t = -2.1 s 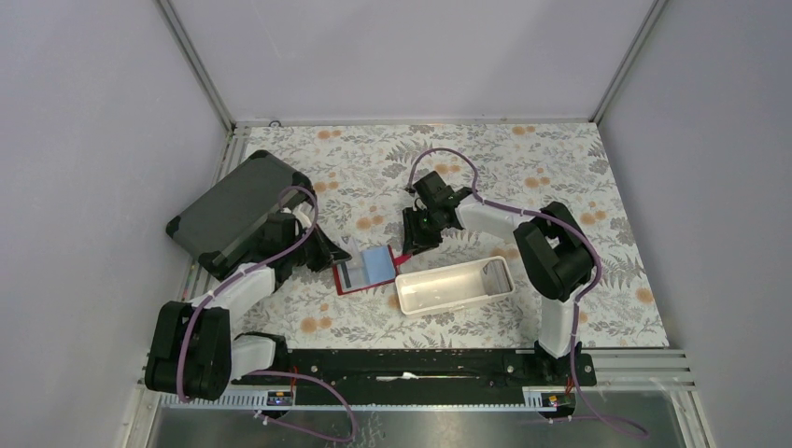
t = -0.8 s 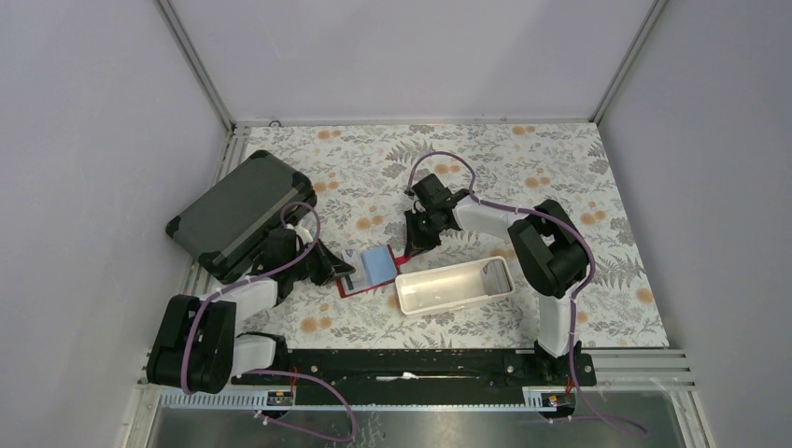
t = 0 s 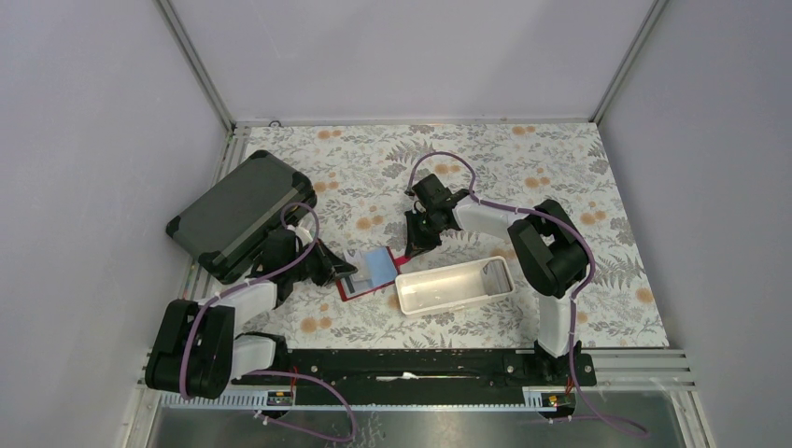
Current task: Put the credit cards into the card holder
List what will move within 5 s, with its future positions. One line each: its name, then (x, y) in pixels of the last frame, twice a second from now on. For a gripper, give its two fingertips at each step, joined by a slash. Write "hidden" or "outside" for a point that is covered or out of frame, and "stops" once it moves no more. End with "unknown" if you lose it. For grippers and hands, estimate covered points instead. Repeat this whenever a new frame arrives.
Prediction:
robot's left gripper: (355, 268)/(355, 268) (355, 271)/(356, 271) (355, 272)/(356, 271) (356, 272)/(357, 271) (358, 276)/(358, 275) (359, 276)/(360, 275) (360, 276)/(361, 276) (363, 276)/(364, 275) (359, 276)/(364, 270) (360, 276)/(369, 270) (364, 276)/(377, 268)

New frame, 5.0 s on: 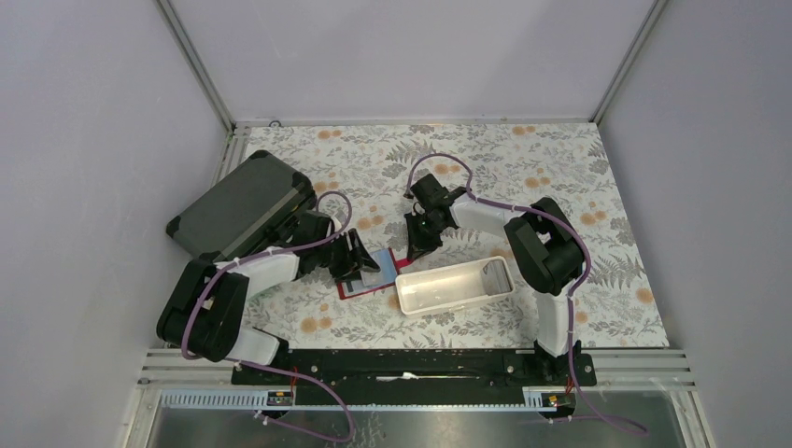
silver credit card: (369, 272) (371, 271) (371, 271) (374, 271) (377, 270) (380, 270) stops
robot's left gripper: (365, 275)/(379, 268) (362, 274)/(382, 265) (358, 274)/(380, 265) (364, 272)/(385, 262) (369, 273)/(391, 265) (372, 274)/(396, 266) (362, 266)/(391, 258) (334, 275)/(363, 262) (336, 281)/(356, 270) (341, 279)/(356, 271) (343, 278)/(355, 271)
robot's right gripper: (410, 259)/(410, 259) (409, 259)/(410, 259) (409, 260)/(409, 260) (409, 260)/(410, 260) (410, 260)/(411, 260) (411, 260)/(411, 260) (412, 256)/(413, 256) (407, 243)/(419, 241) (392, 248)/(398, 247) (386, 257)/(394, 255) (389, 261)/(396, 260)

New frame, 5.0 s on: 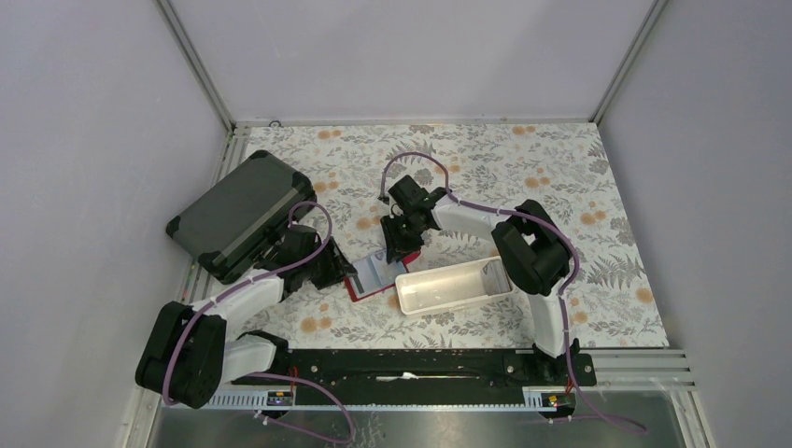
robot's left gripper: (343, 278)/(355, 271) (345, 276)/(353, 272) (346, 276)/(353, 272) (346, 276)/(353, 272) (346, 276)/(353, 272) (346, 276)/(353, 272) (347, 276)/(353, 273) (349, 275)/(355, 272) (352, 273)/(357, 270) (338, 273)/(349, 267) (313, 265)/(341, 249)
robot's right gripper: (389, 262)/(396, 260) (386, 263)/(393, 261) (381, 267)/(388, 266) (377, 265)/(384, 264) (373, 261)/(380, 260) (369, 264)/(375, 263) (377, 262)/(378, 262) (379, 257)/(379, 257) (372, 265)/(376, 262) (359, 276)/(374, 267) (380, 265)/(407, 250)

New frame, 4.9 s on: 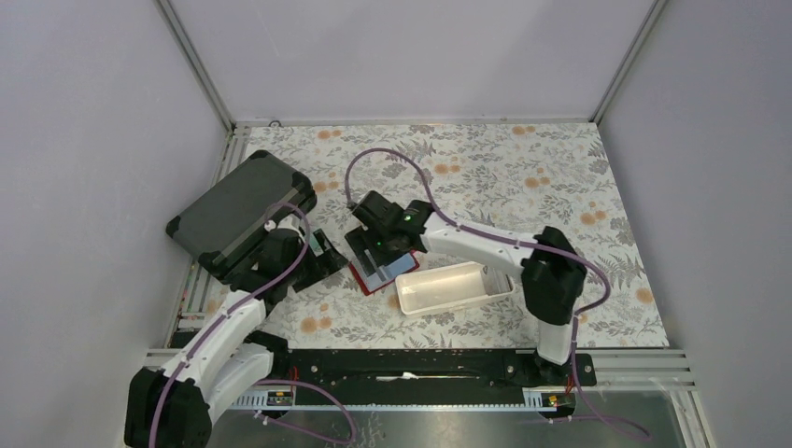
silver credit card: (493, 278) (493, 278) (493, 278) (493, 278) (494, 278) (497, 278) (499, 277) (499, 277) (495, 271) (452, 244) (417, 245)
robot's left gripper: (318, 275)/(346, 260) (283, 225)/(315, 212) (264, 223)/(299, 210) (262, 227)/(298, 214) (263, 227)/(298, 214) (264, 227)/(299, 215) (266, 227)/(301, 215) (266, 227)/(301, 215) (284, 228)/(316, 218) (348, 235)/(368, 237) (391, 243)/(399, 252)
robot's right gripper: (367, 269)/(391, 255) (467, 249)/(501, 244) (487, 267)/(523, 265) (489, 272)/(522, 271) (495, 270)/(524, 269) (500, 267)/(517, 266) (505, 266)/(511, 266) (503, 266)/(503, 266) (497, 258)/(497, 258) (462, 228)/(462, 228) (420, 230)/(420, 230)

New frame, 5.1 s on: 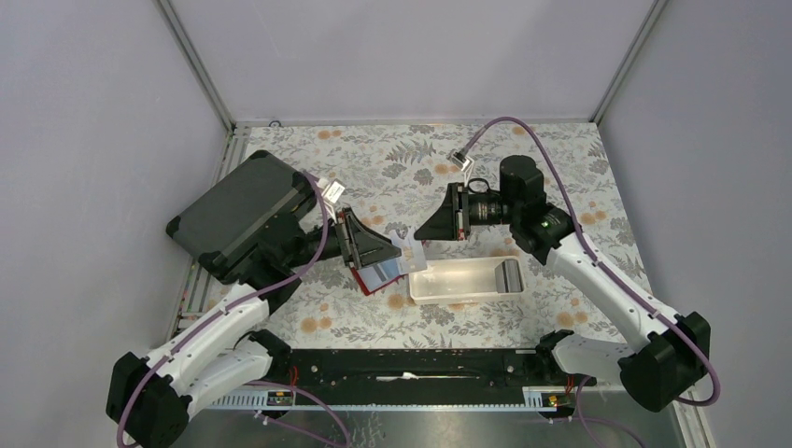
silver credit card: (410, 249) (403, 245) (398, 240) (394, 238) (389, 250) (389, 257) stops
robot's left gripper: (398, 244)/(401, 249) (398, 244)/(398, 244) (392, 235)/(393, 235) (371, 246)/(388, 241) (354, 276)/(374, 265) (353, 282)/(369, 272) (355, 278)/(369, 270) (354, 276)/(367, 269) stops
robot's right gripper: (414, 235)/(414, 235) (408, 236)/(410, 234) (402, 241)/(403, 240) (400, 237)/(400, 237) (391, 249)/(391, 249) (391, 258)/(391, 258) stops

